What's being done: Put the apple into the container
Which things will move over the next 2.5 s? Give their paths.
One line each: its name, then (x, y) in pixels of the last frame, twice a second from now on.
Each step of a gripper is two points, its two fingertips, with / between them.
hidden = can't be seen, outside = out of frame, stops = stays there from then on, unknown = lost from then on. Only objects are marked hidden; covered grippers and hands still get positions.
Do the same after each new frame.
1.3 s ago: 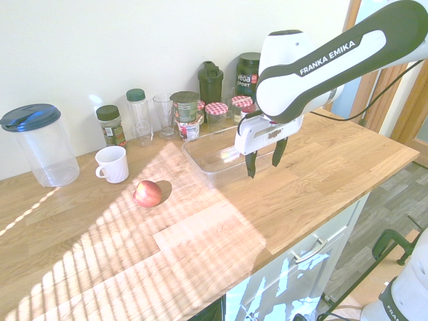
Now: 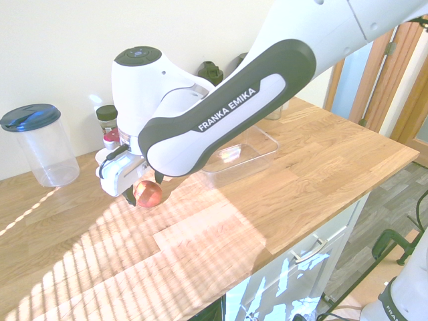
red apple: (148, 194) (148, 194) (150, 193) (150, 190) (160, 154) (228, 130)
robot gripper: (134, 205)/(159, 183) (137, 205)/(161, 180) (142, 207)/(161, 183) (142, 205)/(161, 182) (151, 165)/(172, 150) (219, 139)/(239, 130)

